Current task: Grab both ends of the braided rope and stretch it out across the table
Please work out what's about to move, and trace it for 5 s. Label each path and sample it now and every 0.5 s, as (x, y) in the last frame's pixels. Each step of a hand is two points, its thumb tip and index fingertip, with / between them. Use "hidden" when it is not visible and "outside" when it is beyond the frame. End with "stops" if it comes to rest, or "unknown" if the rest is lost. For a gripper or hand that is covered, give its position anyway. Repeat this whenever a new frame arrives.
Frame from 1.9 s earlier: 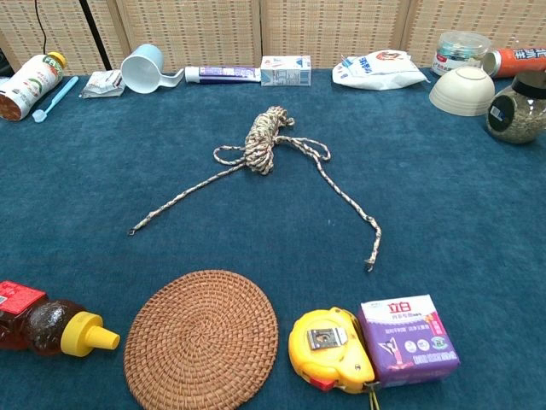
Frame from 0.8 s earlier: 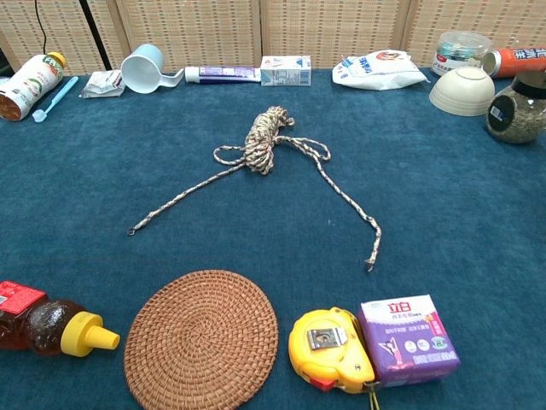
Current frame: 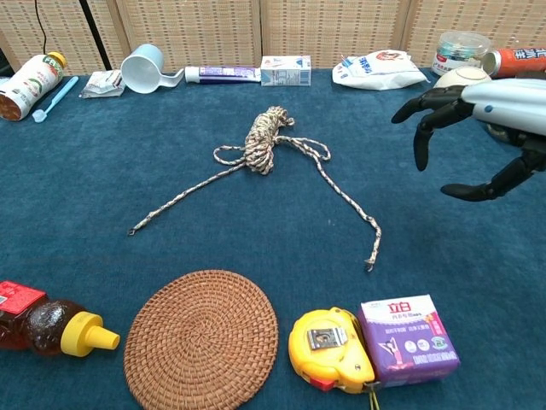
right robot hand: (443, 189)/(421, 168) (402, 223)/(382, 206) (375, 243)/(358, 229) (377, 250)/(364, 238) (380, 253)/(372, 244) (377, 255)/(372, 247) (375, 256)/(372, 248) (377, 257)/(376, 250) (379, 248)/(379, 241) (387, 227)/(389, 219) (397, 216)/(399, 208)

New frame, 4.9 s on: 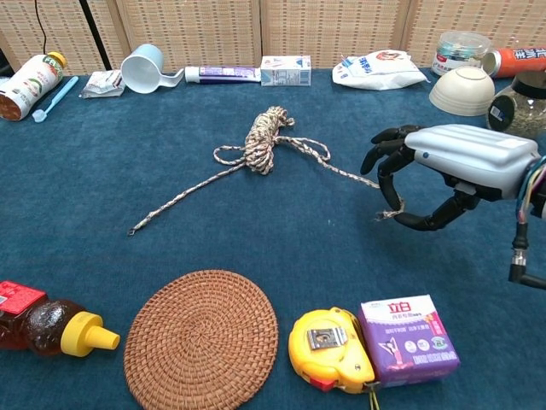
left robot hand: outside outside (91, 200)/(135, 176) (118, 210)/(166, 181) (133, 215)/(186, 179) (150, 218)/(203, 184) (170, 219)/(213, 194) (177, 219)/(205, 202) (175, 217)/(197, 203) (177, 217)/(195, 205) (180, 217)/(191, 208)
right robot hand: (395, 216)/(398, 208) (402, 215)/(404, 207) (408, 215)/(409, 207) (412, 215)/(414, 208) (415, 216)/(417, 209) (419, 218)/(421, 210) (424, 219)/(426, 212) (426, 220)/(427, 212) (426, 219)/(428, 212) (428, 219)/(430, 211) (432, 220)/(434, 212)

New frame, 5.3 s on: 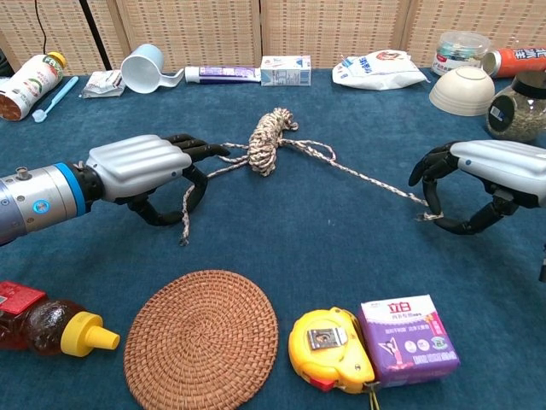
braided rope bundle: (273, 155) (273, 155) (269, 154) (257, 159) (247, 171) (243, 181) (237, 179) (244, 177) (229, 169) (202, 169) (185, 168)
left robot hand: (182, 216)/(188, 210) (179, 213)/(182, 207) (164, 201)/(167, 195) (131, 181)/(134, 174) (96, 162)/(98, 155) (65, 149)/(68, 142) (36, 134)/(37, 126) (0, 121)/(1, 114) outside outside outside
right robot hand: (434, 220)/(437, 213) (435, 219)/(437, 212) (433, 217)/(436, 209) (438, 207)/(440, 200) (456, 191)/(458, 183) (478, 178)/(481, 171) (500, 168)/(503, 160) (526, 161)/(528, 152) (544, 154)/(544, 145) outside outside

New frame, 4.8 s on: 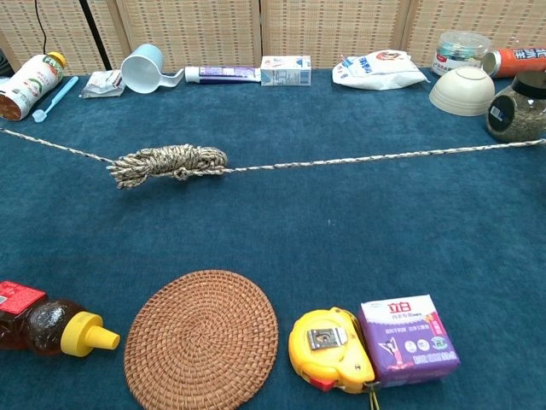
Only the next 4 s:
braided rope bundle: (190, 162) (177, 178) (177, 177) (176, 179) (173, 177) (174, 178) (177, 184) stops
left robot hand: outside outside outside outside (37, 50)/(36, 42) (94, 63)/(99, 43) (104, 81)/(130, 0) outside outside
right robot hand: outside outside outside outside (508, 132)/(510, 124) (475, 130)/(471, 110) (493, 130)/(456, 55) (544, 137)/(538, 66) outside

